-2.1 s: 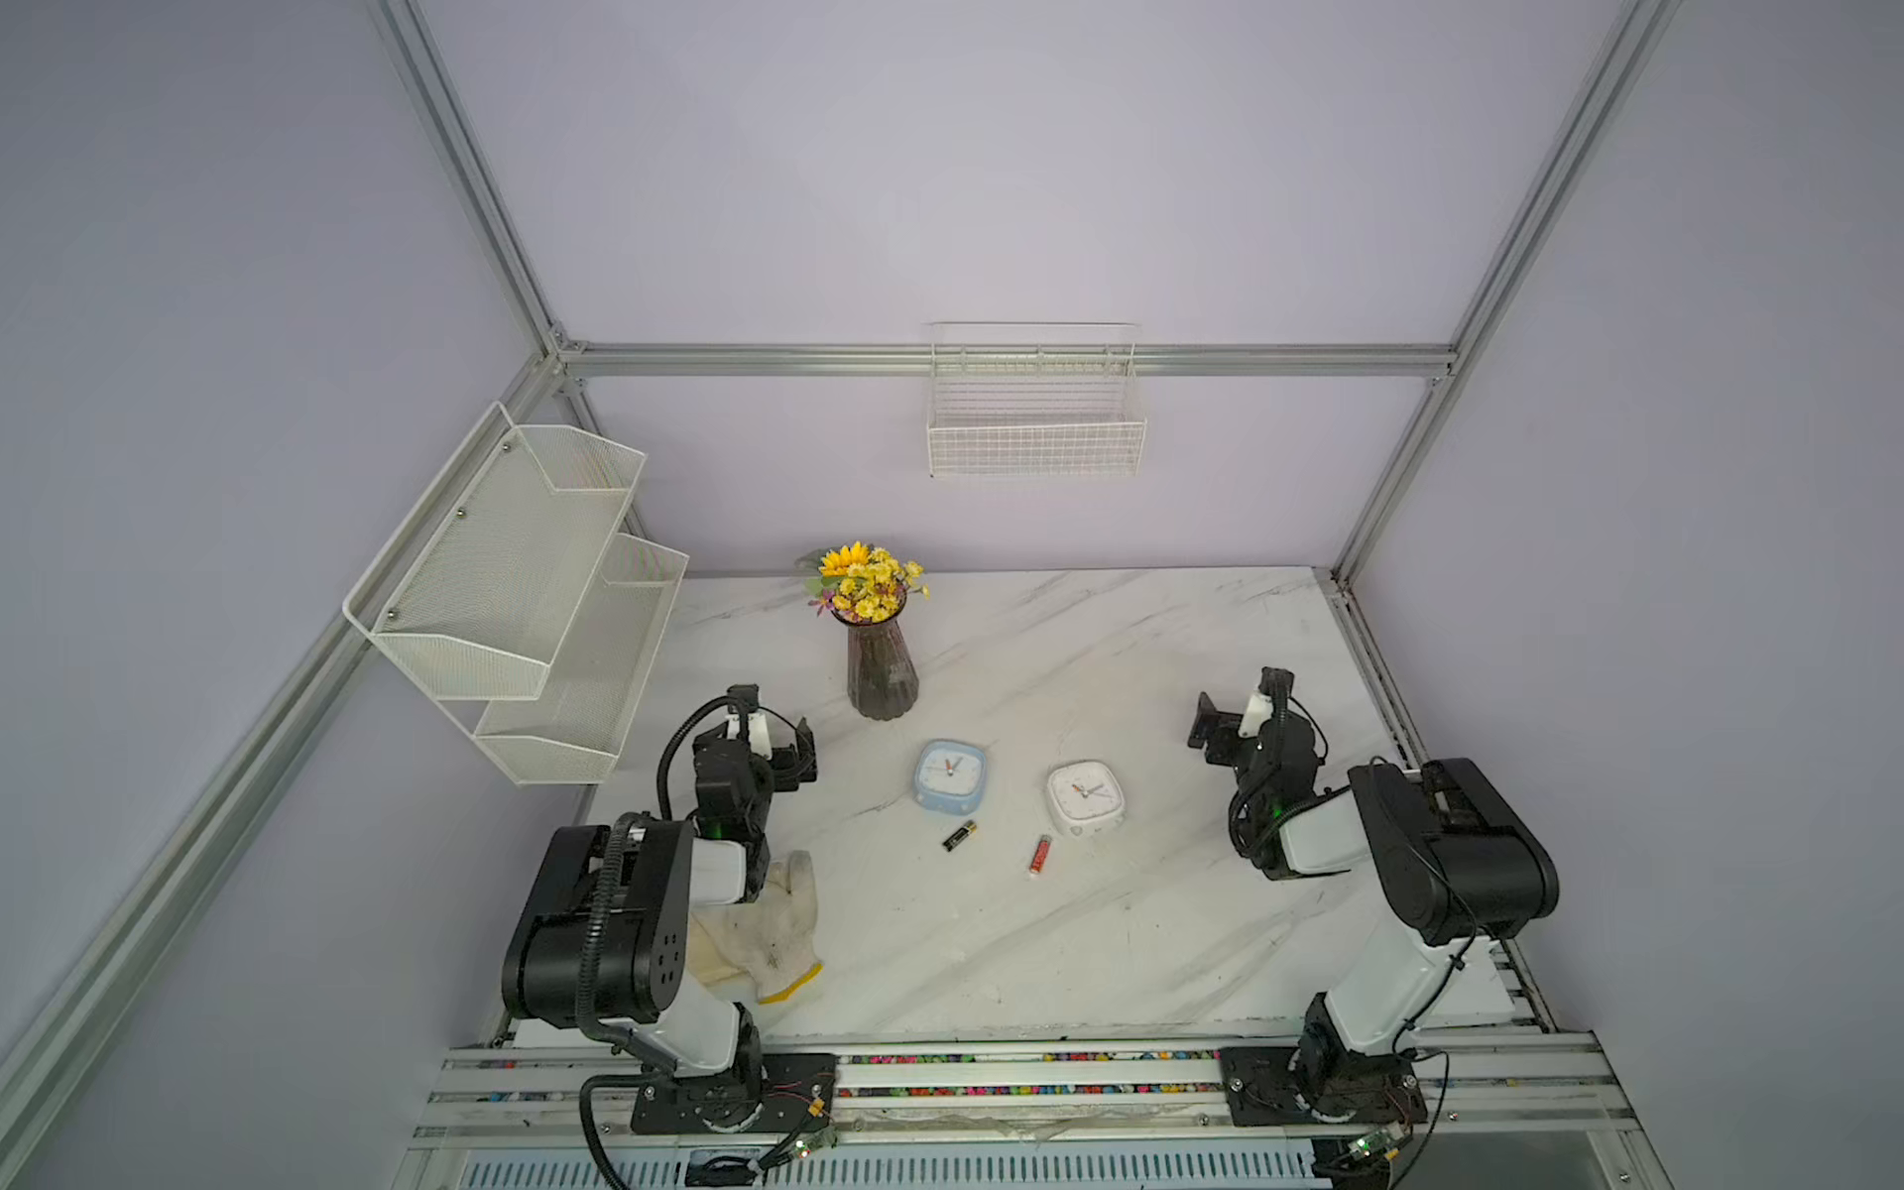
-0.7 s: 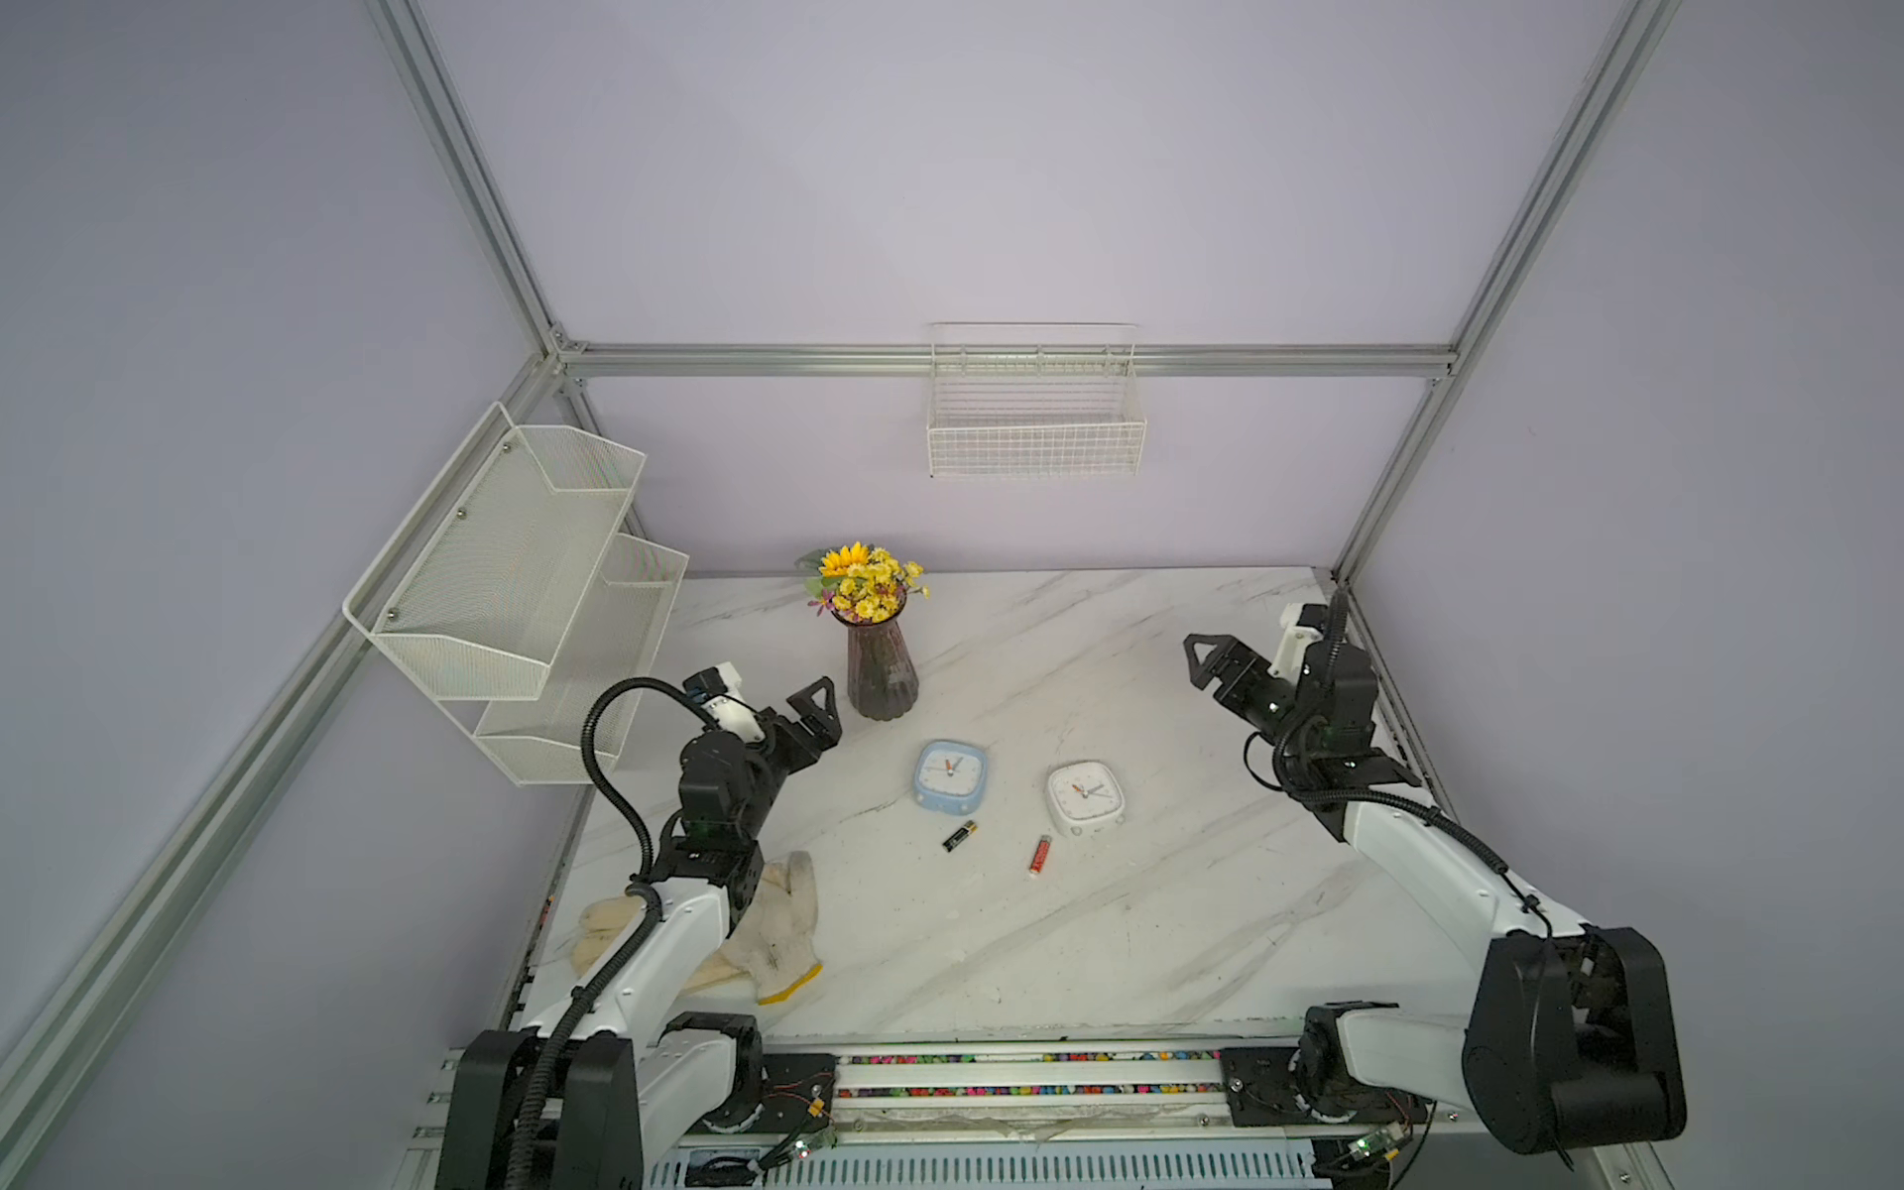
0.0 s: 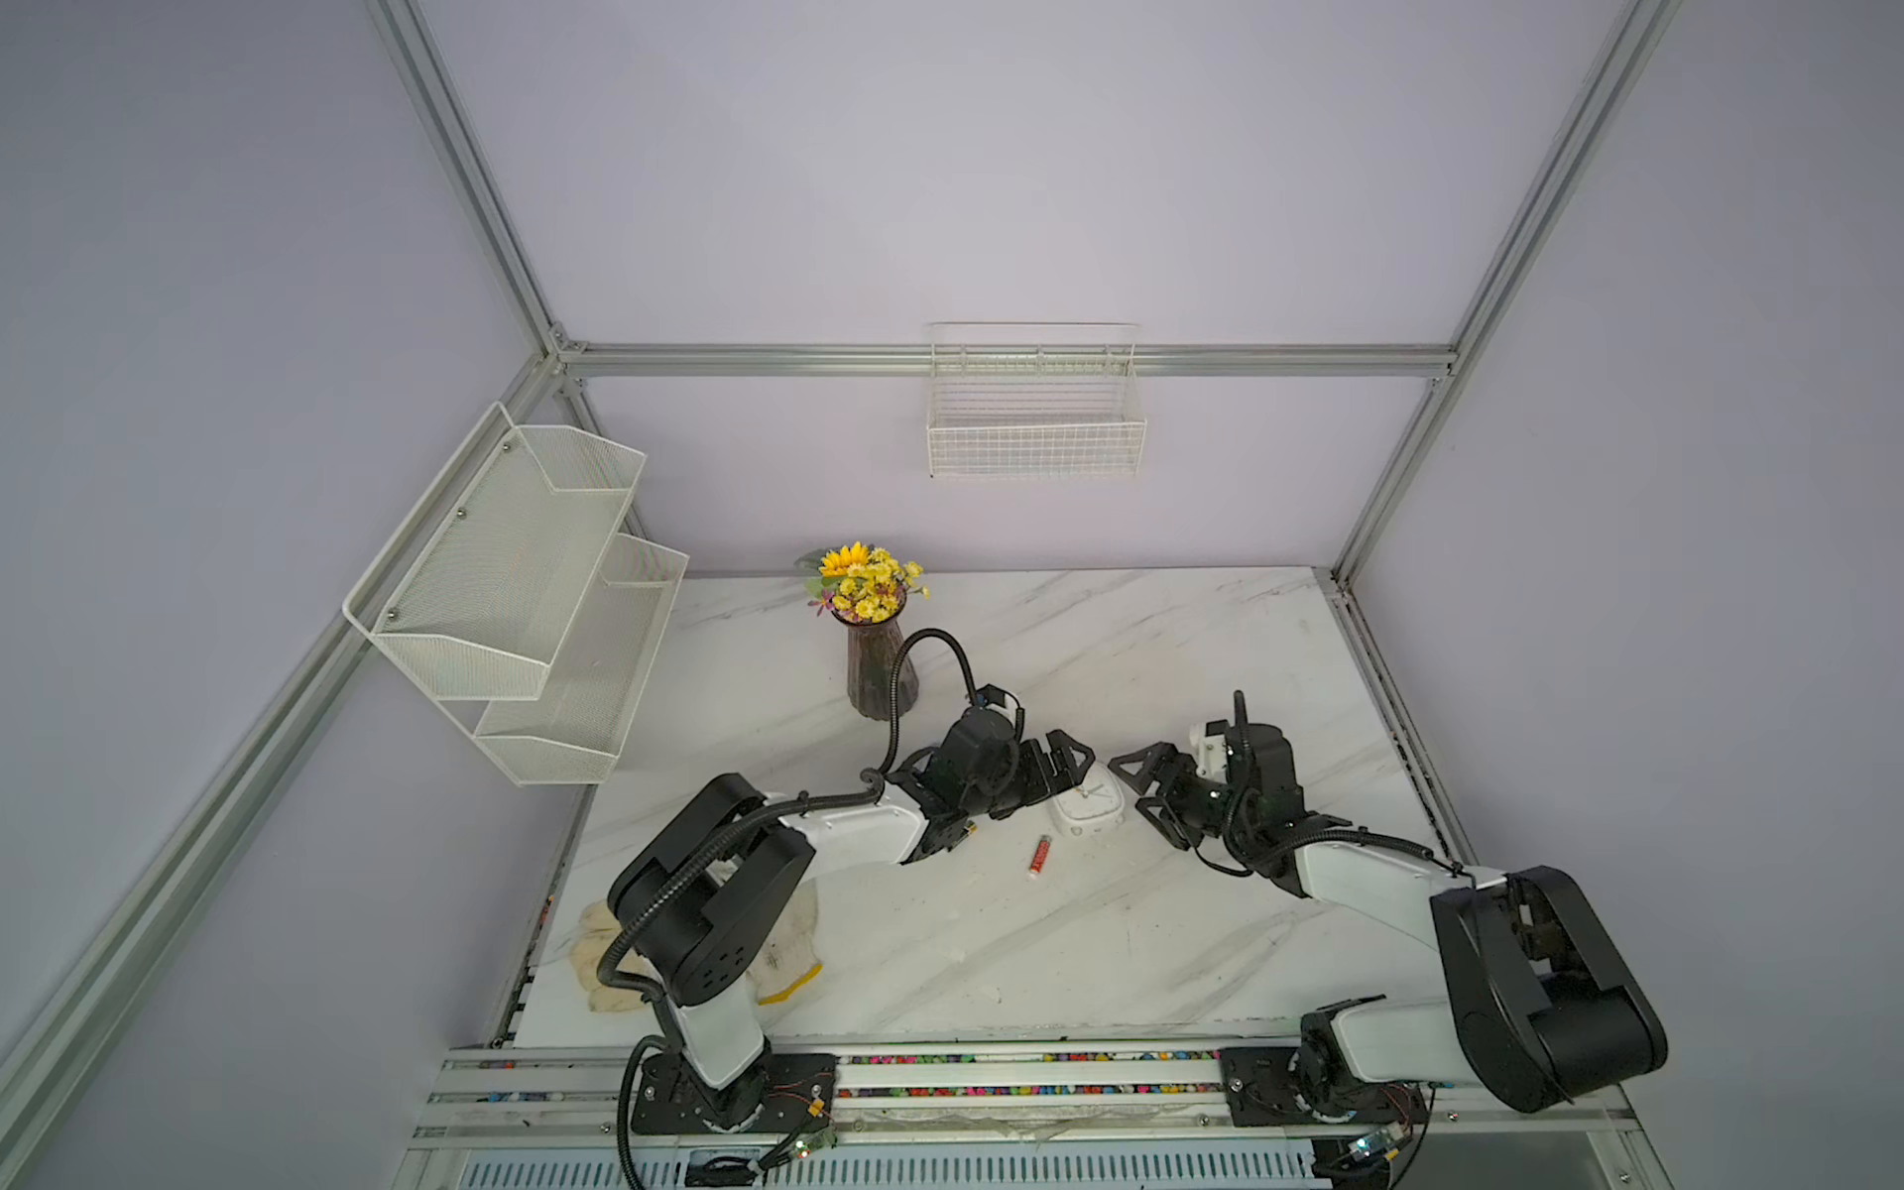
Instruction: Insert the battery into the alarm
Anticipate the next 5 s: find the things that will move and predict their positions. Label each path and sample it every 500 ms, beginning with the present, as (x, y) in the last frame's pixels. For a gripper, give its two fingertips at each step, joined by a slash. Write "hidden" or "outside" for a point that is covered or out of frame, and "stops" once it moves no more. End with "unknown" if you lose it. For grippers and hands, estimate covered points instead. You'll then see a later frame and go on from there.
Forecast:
white alarm clock: (1086, 794) (1086, 794) (1086, 794) (1086, 794) (1087, 790) (1089, 784) (1098, 742) hidden hidden hidden hidden
robot's left gripper: (1040, 781)/(1091, 754) (1046, 804)/(1086, 780) (1048, 805)/(1080, 785) (1049, 806)/(1077, 788) (1051, 802)/(1080, 785) (1049, 795)/(1081, 775) (1029, 767)/(1079, 749) (963, 775)/(1025, 757) (898, 806)/(960, 781) (881, 806)/(942, 778) (876, 818)/(937, 789)
robot's right gripper: (1112, 764)/(1137, 804) (1109, 786)/(1131, 825) (1098, 788)/(1113, 823) (1101, 785)/(1111, 820) (1098, 782)/(1105, 810) (1098, 773)/(1105, 795) (1109, 723)/(1128, 740) (1121, 767)/(1155, 773) (1128, 801)/(1162, 800) (1126, 808)/(1158, 804) (1107, 814)/(1140, 807)

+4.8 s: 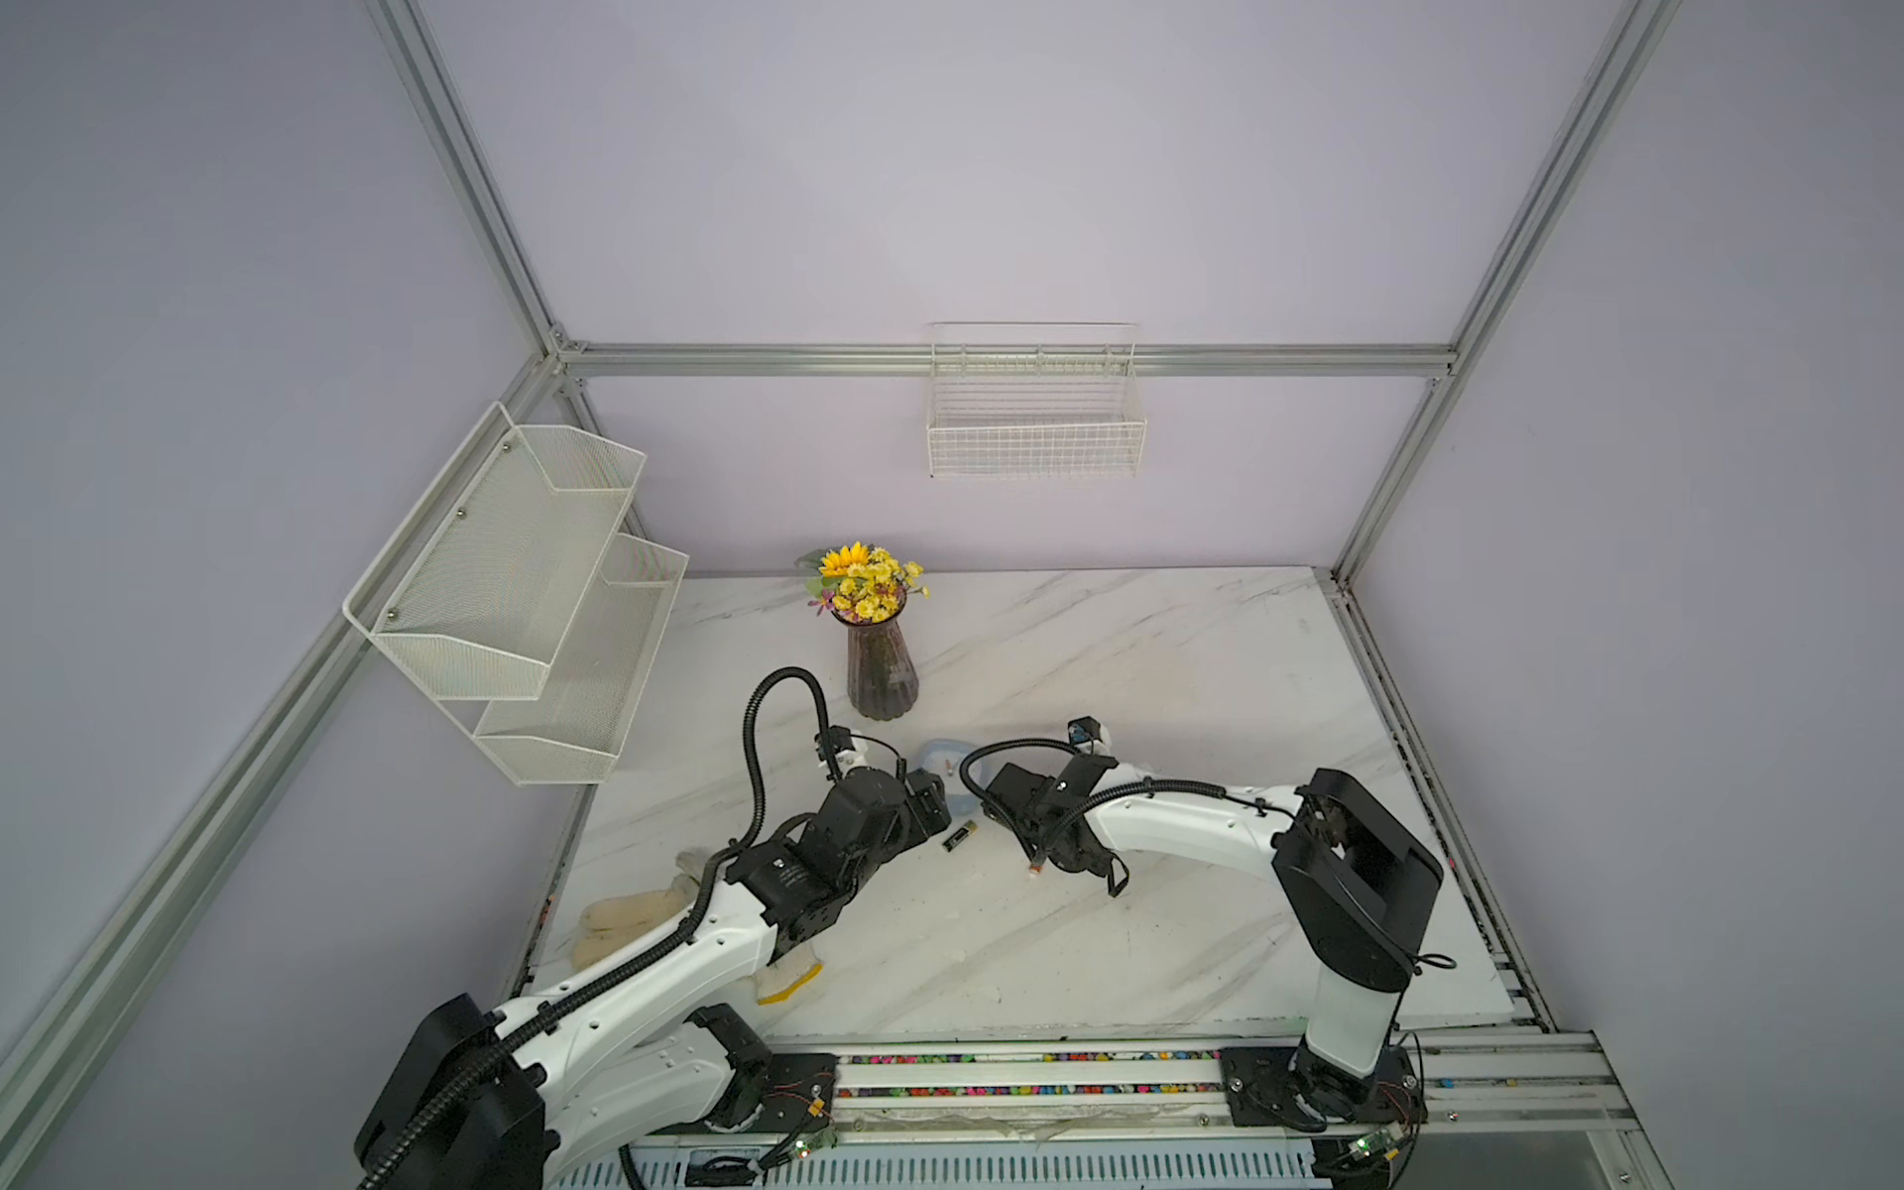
robot's left gripper: (879, 811)/(940, 782) (876, 819)/(937, 789) (887, 828)/(948, 799) (933, 820)/(992, 793) (961, 806)/(1019, 779) (1003, 783)/(1059, 757) (1038, 796)/(1096, 777) (1053, 808)/(1109, 791) (1068, 833)/(1121, 818) (1062, 836)/(1112, 824) (1070, 814)/(1112, 805)
robot's right gripper: (1114, 811)/(1145, 804) (1082, 832)/(1121, 825) (1072, 829)/(1119, 823) (1089, 825)/(1141, 822) (1080, 821)/(1134, 821) (1078, 809)/(1137, 813) (1119, 822)/(1143, 831) (1131, 824)/(1148, 834) (1136, 805)/(1150, 816) (1150, 795)/(1162, 804) (1135, 812)/(1145, 818)

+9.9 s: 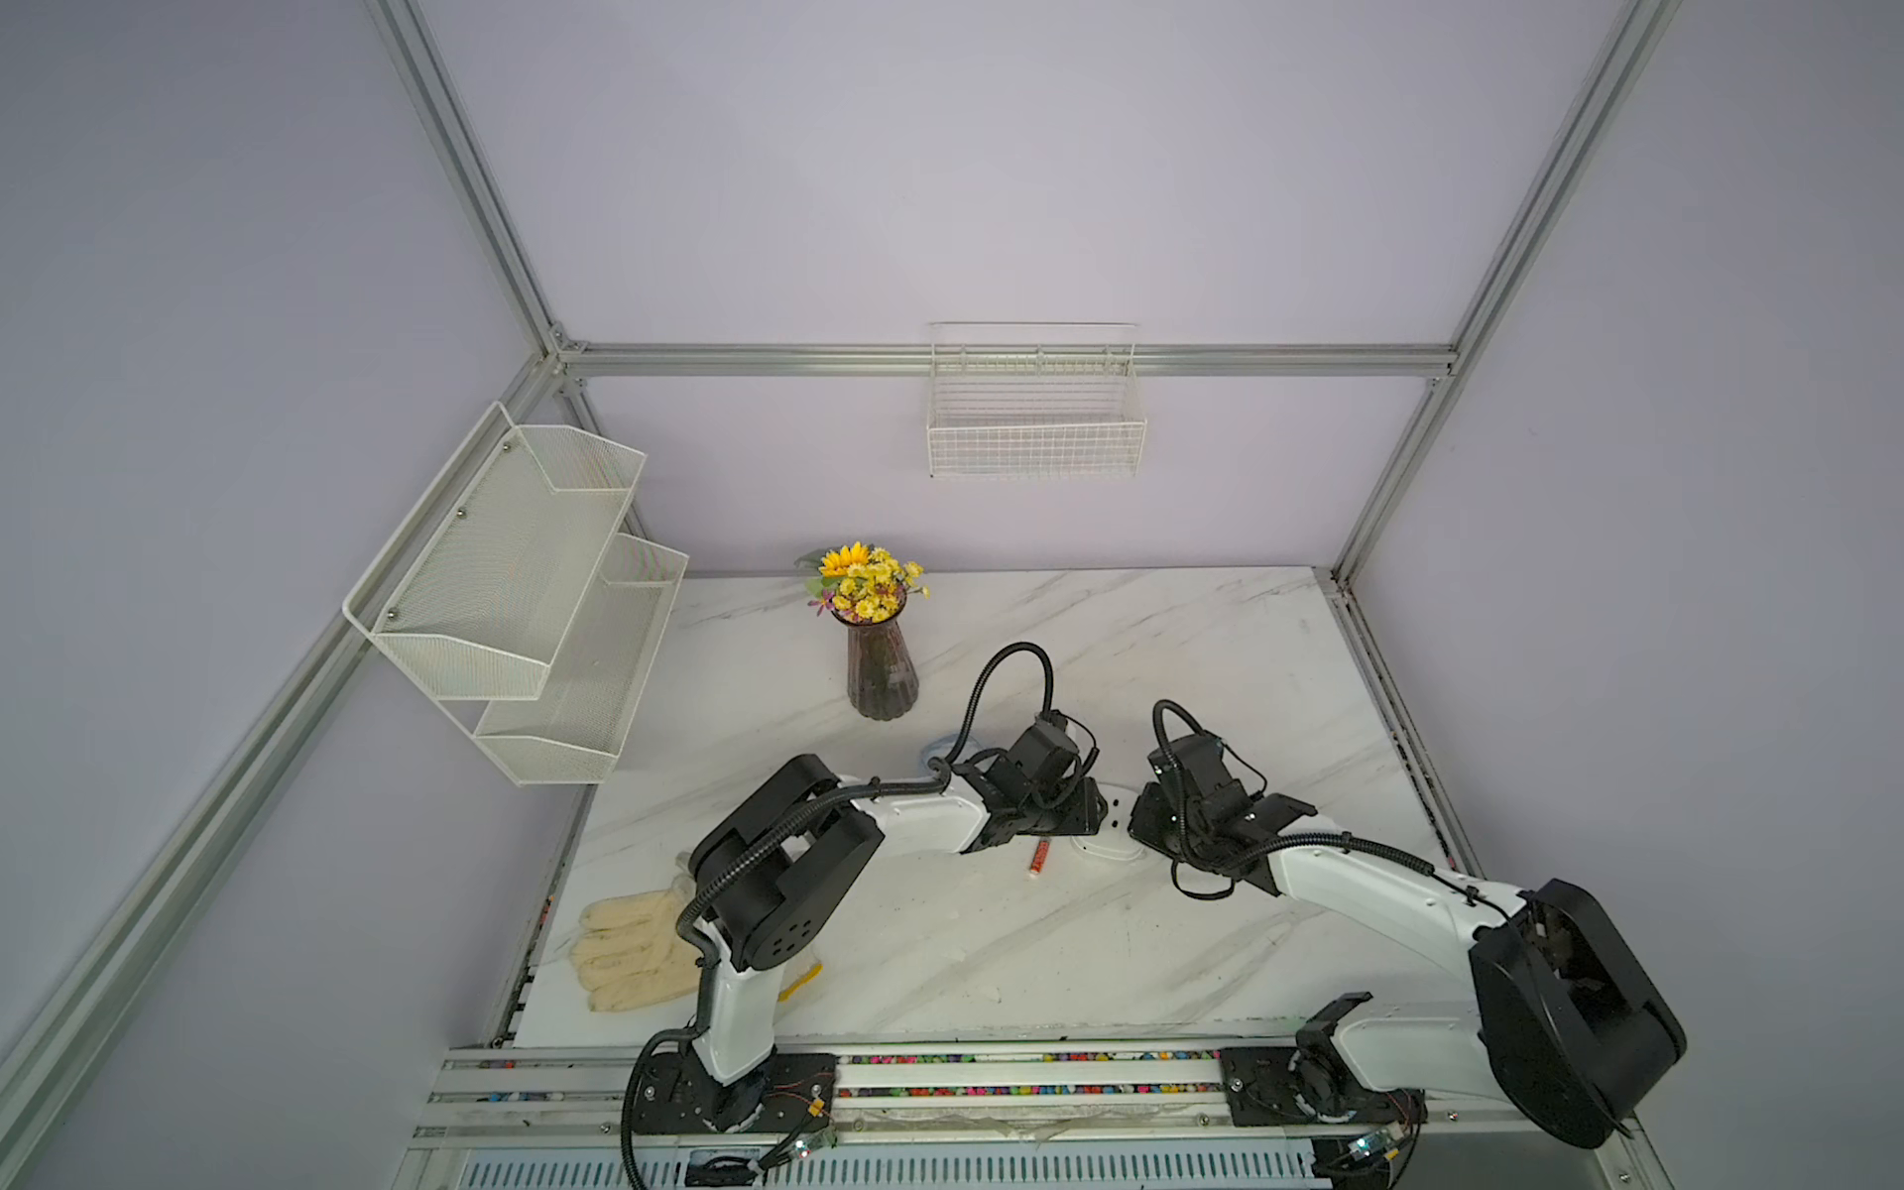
robot's right gripper: (1139, 816)/(1150, 823) (1137, 816)/(1146, 821) (1133, 816)/(1142, 820) (1130, 815)/(1140, 819) (1127, 818)/(1135, 822) (1128, 821)/(1135, 826) (1111, 794)/(1116, 798) (1129, 809)/(1142, 817) stops

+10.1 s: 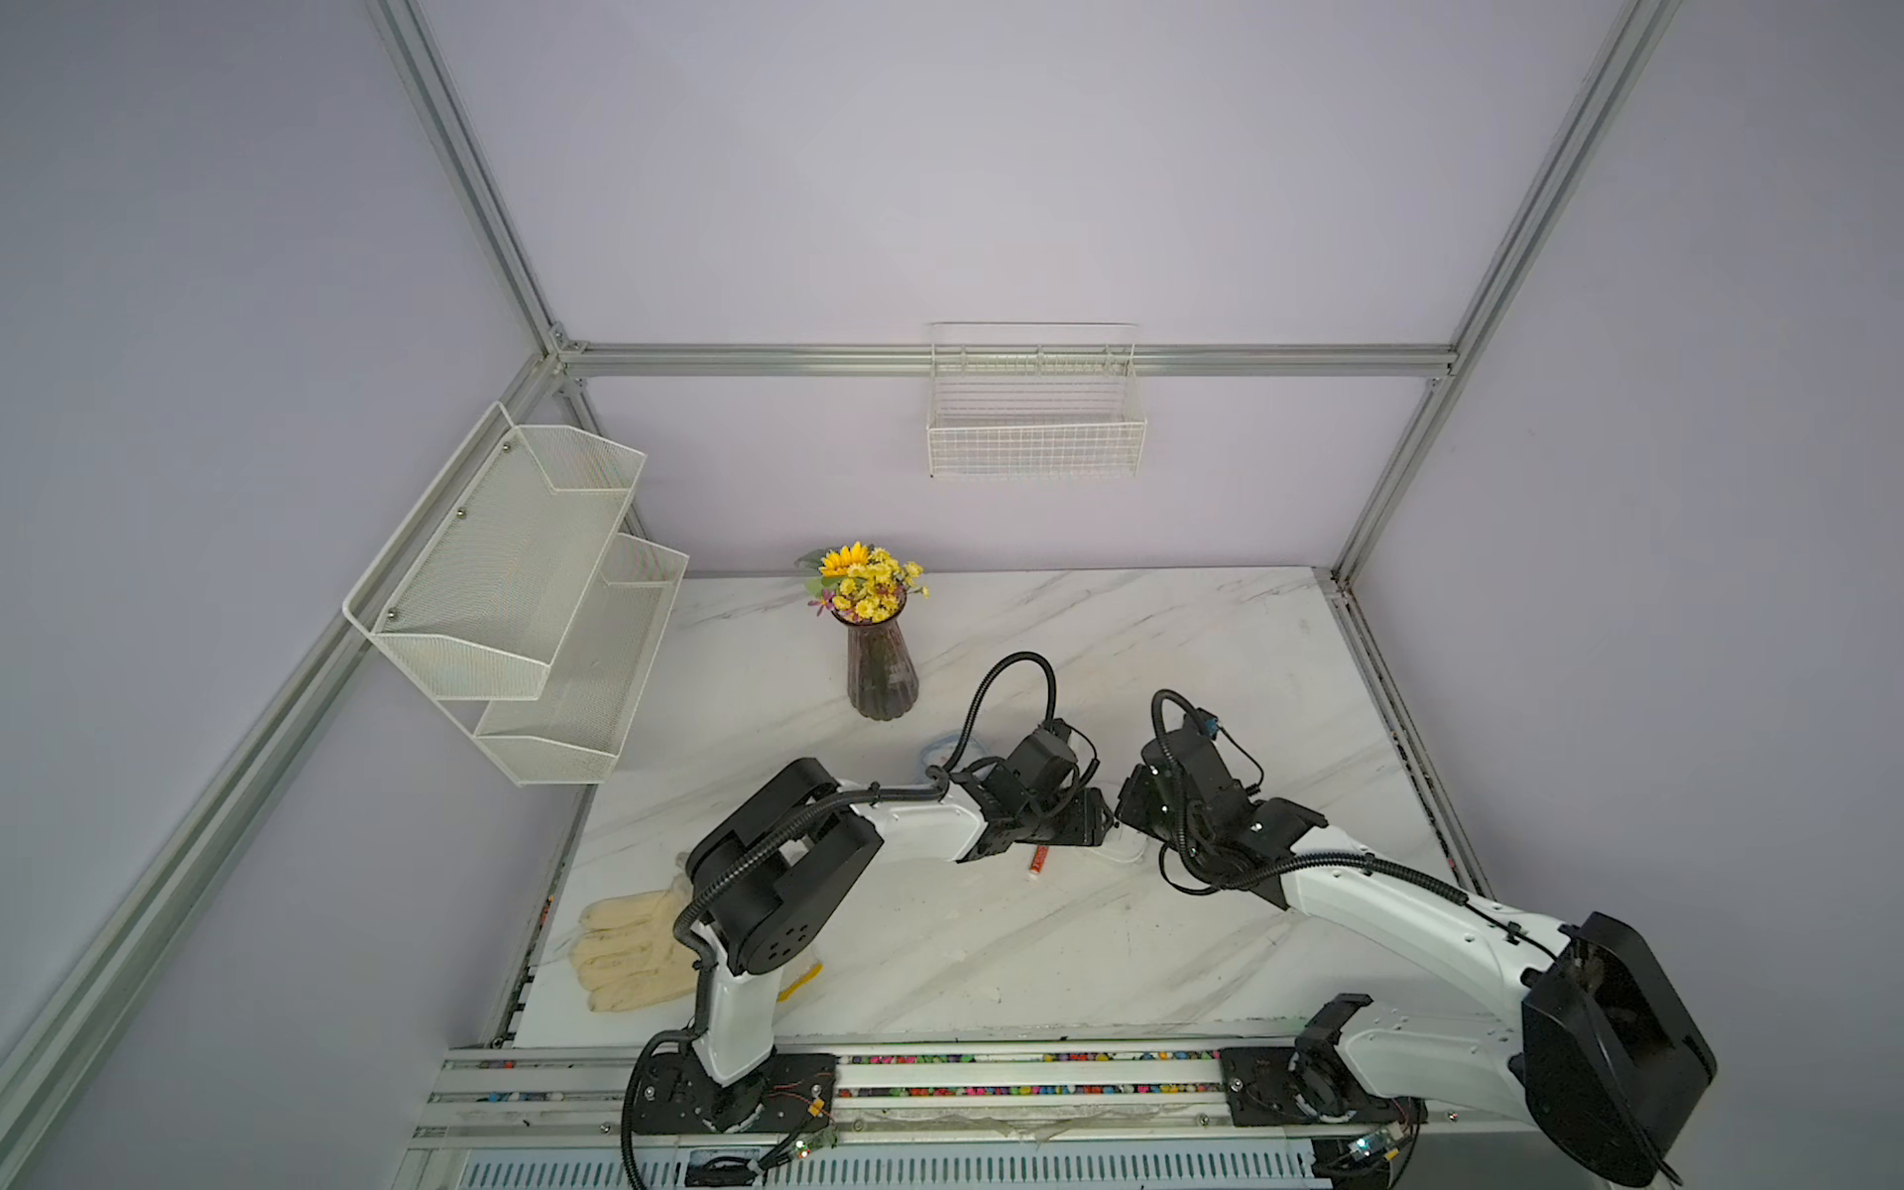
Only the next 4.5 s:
red battery: (1038, 857) (1038, 860) (1038, 857) (1041, 857) (1043, 857) hidden hidden hidden hidden (1062, 771)
robot's left gripper: (1071, 823)/(1111, 823) (1007, 823)/(1053, 820) (986, 843)/(1033, 838) (988, 845)/(1035, 841) (999, 841)/(1048, 840) (1006, 848)/(1056, 856) (1022, 854)/(1062, 864) (1030, 856)/(1056, 864) (1037, 862)/(1044, 864) (1055, 797)/(1063, 801)
robot's right gripper: (1122, 787)/(1133, 793) (1117, 812)/(1127, 816) (1118, 815)/(1128, 819) (1121, 815)/(1131, 820) (1124, 814)/(1129, 816) (1170, 796)/(1173, 798) (1198, 832)/(1203, 836) (1192, 822)/(1209, 834) (1193, 798)/(1211, 811) (1139, 758)/(1163, 772)

